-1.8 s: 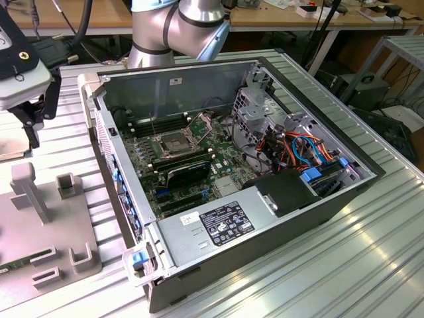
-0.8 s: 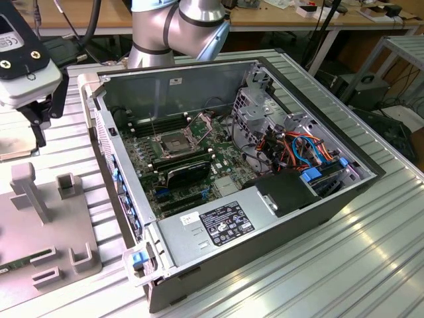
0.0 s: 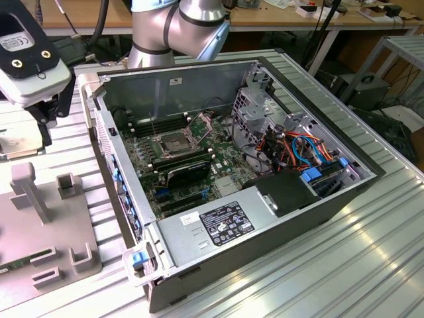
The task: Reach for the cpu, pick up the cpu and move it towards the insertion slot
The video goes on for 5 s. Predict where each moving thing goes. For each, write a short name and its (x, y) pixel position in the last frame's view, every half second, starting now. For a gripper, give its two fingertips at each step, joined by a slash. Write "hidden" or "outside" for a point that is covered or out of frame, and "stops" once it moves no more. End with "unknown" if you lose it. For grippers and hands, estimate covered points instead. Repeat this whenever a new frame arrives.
silver square CPU: (21, 142) (26, 141) (31, 140) (34, 140) (36, 140) (38, 139) (41, 138) (46, 137) (50, 136) (55, 136) (63, 134)
black two-finger gripper: (0, 152)/(48, 143) (1, 152)/(52, 143) (6, 151)/(56, 142) (10, 150)/(60, 141) (11, 150)/(61, 141) (14, 150)/(64, 140) (17, 149)/(67, 140) (22, 148)/(70, 139) (26, 147)/(75, 138) (32, 146)/(80, 137) (40, 145)/(87, 136)

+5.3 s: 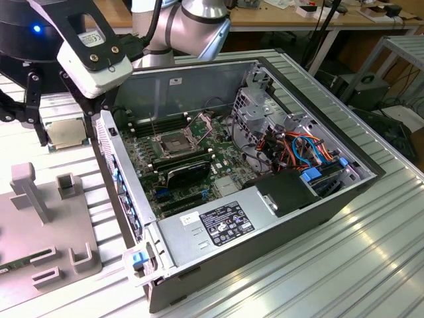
silver square CPU: (68, 134) (76, 132) (85, 131) (93, 129) (98, 128) (102, 127) (107, 127) (108, 126) (110, 126) (112, 126) (114, 125)
black two-finger gripper: (44, 144)/(91, 135) (54, 142)/(99, 134) (63, 140)/(107, 132) (73, 138)/(115, 131) (77, 138)/(120, 130) (82, 137)/(124, 128) (87, 136)/(128, 127) (89, 135)/(130, 127) (91, 135)/(131, 127) (93, 134)/(133, 126) (95, 134)/(134, 126)

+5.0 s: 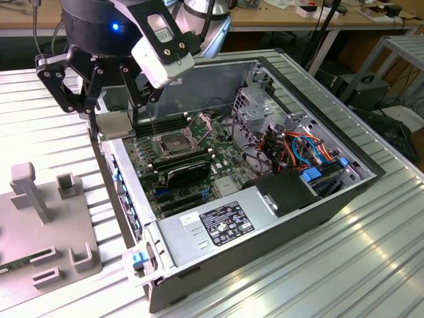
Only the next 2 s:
silver square CPU: (114, 125) (129, 122) (144, 119) (159, 115) (174, 112)
black two-finger gripper: (95, 134)/(134, 126) (110, 130)/(148, 123) (126, 126)/(162, 119) (141, 123)/(176, 116) (157, 119)/(190, 113)

